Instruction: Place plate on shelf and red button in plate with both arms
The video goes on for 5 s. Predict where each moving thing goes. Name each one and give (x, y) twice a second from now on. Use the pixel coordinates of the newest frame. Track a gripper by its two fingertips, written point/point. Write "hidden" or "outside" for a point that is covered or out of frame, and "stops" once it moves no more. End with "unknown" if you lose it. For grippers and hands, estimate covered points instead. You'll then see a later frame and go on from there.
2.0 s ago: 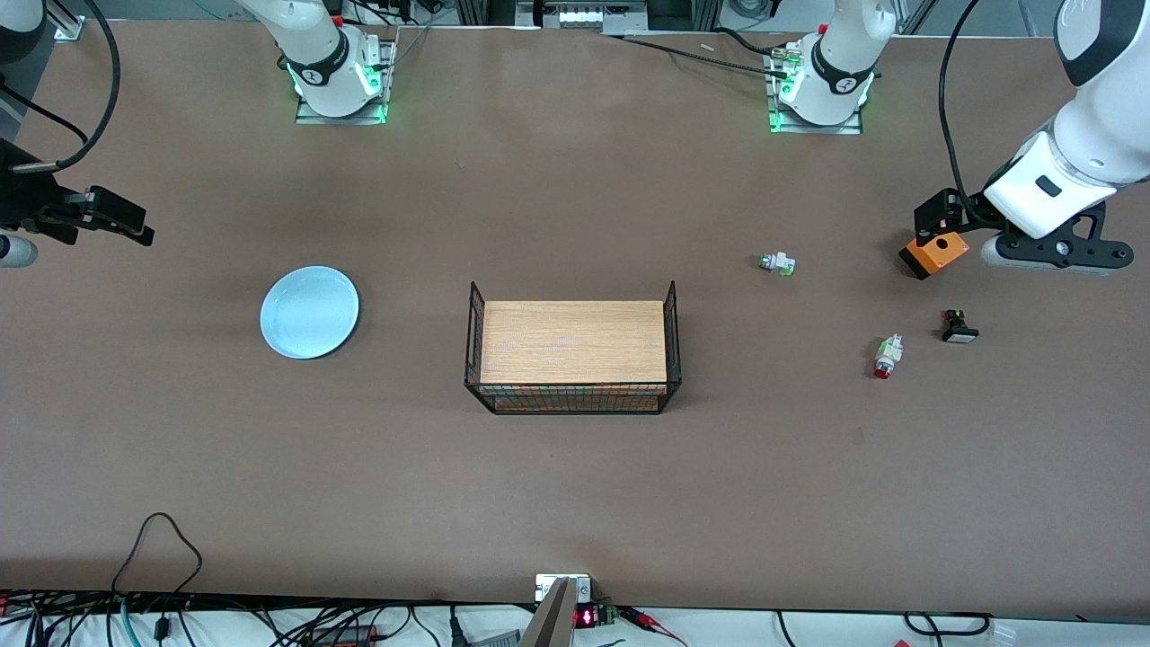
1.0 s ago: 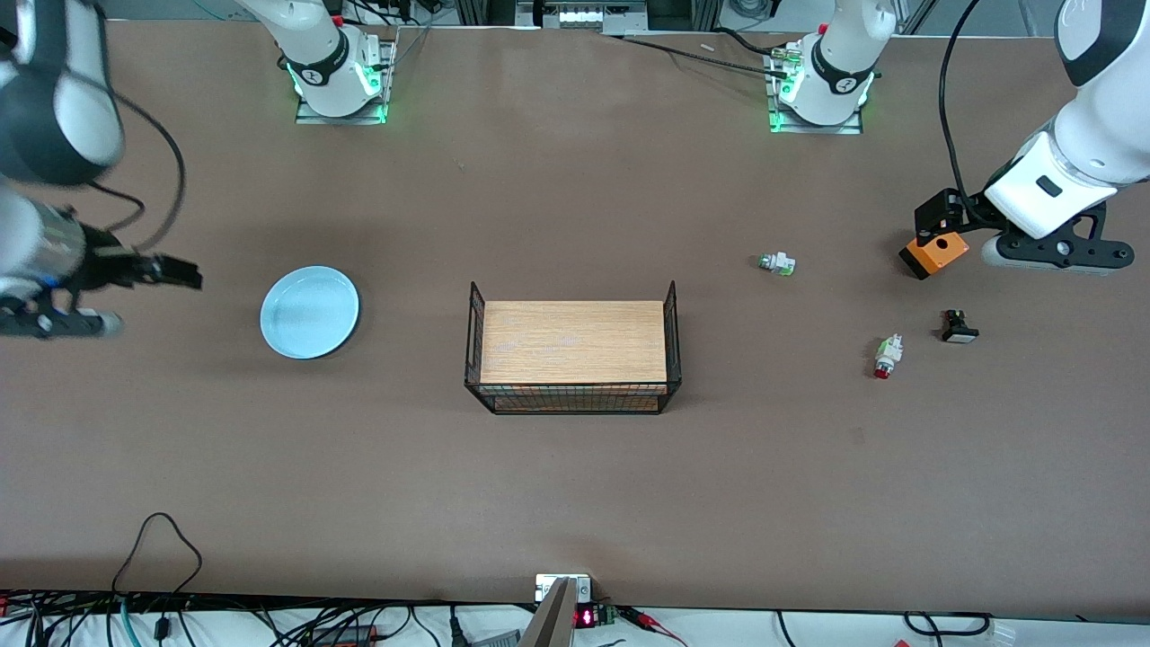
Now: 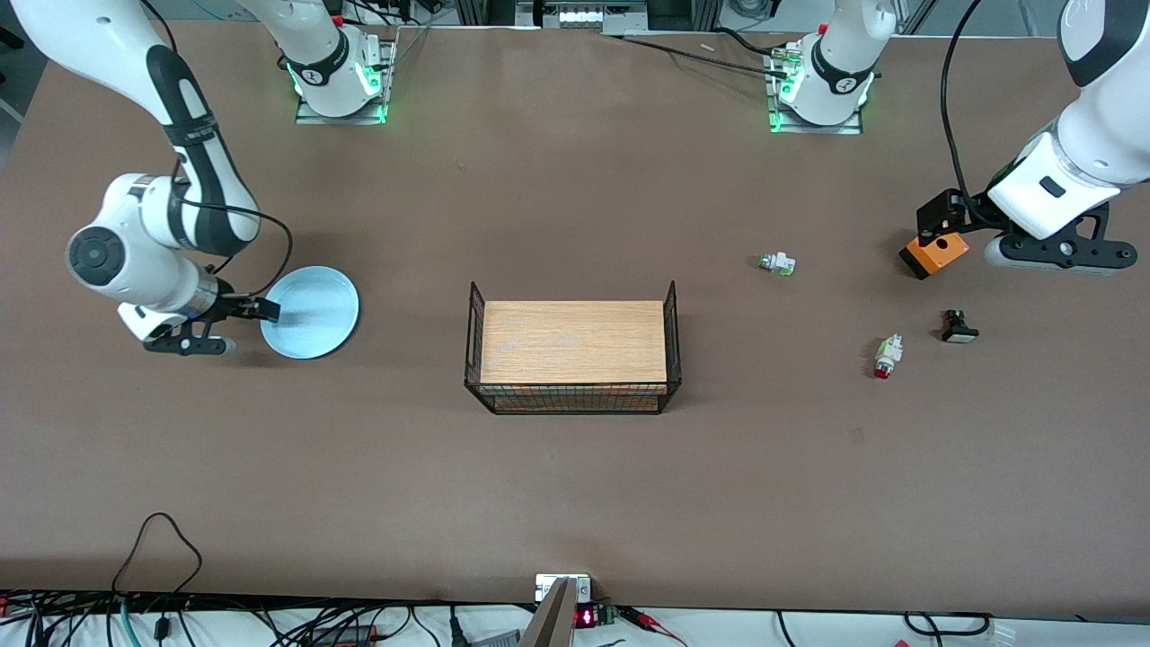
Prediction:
light blue plate: (309, 311) (310, 311) (311, 308) (301, 287) (312, 272) (393, 283) (474, 293) (541, 306) (556, 322) (571, 324) (571, 326)
robot's right gripper: (224, 315)/(272, 318) (253, 311)/(280, 312) (268, 305)/(270, 305) (238, 279)/(239, 279) (248, 244)/(250, 245) (344, 214)/(346, 215) (448, 236)/(449, 237) (509, 261)/(510, 262) (523, 276)/(523, 277) (534, 280)/(539, 285) (493, 263)/(526, 296)

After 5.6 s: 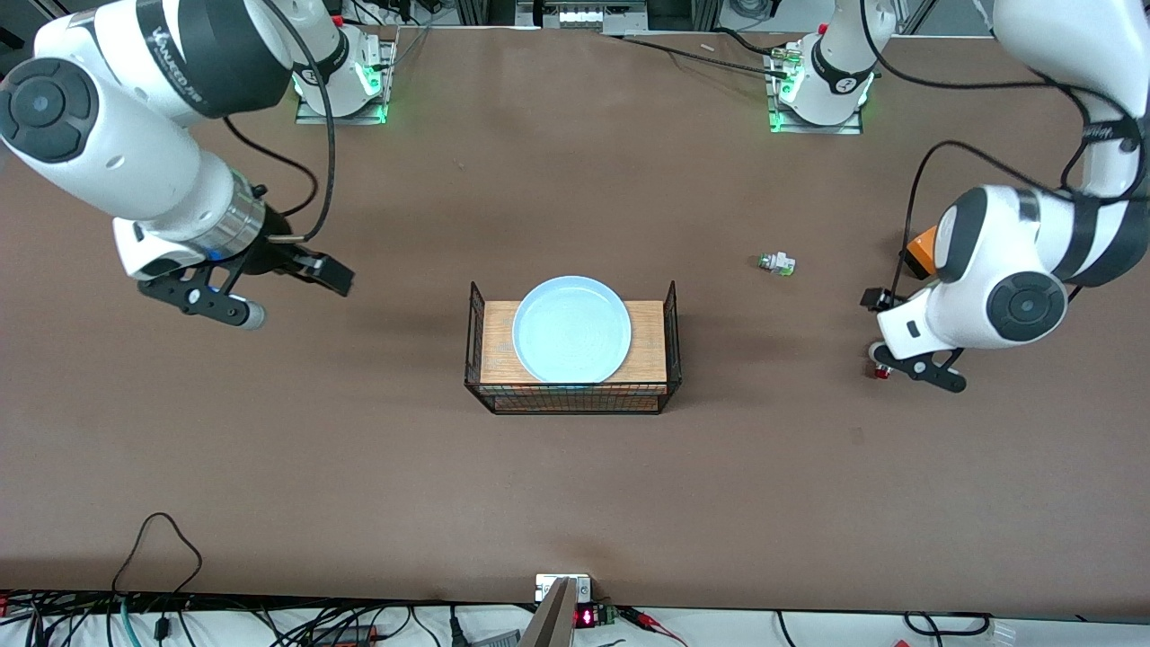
red button with white body: (888, 356) hidden hidden hidden (859, 338) hidden hidden hidden (570, 334) stops
robot's left gripper: (873, 307)/(926, 328) (861, 336)/(908, 357) (859, 345)/(904, 364) (871, 347)/(888, 354) (859, 330)/(877, 339) (736, 277)/(756, 286) (586, 279)/(606, 286) (563, 319)/(586, 325) (585, 300)/(641, 314) (738, 244)/(810, 248) (866, 247)/(941, 252)
robot's right gripper: (282, 270)/(341, 290) (148, 292)/(216, 300) (83, 269)/(153, 272) (67, 237)/(140, 241) (67, 232)/(140, 236) (71, 229)/(143, 233) (73, 223)/(145, 226) (74, 221)/(146, 225) (76, 222)/(148, 225) (73, 224)/(146, 227) (63, 225)/(137, 227)

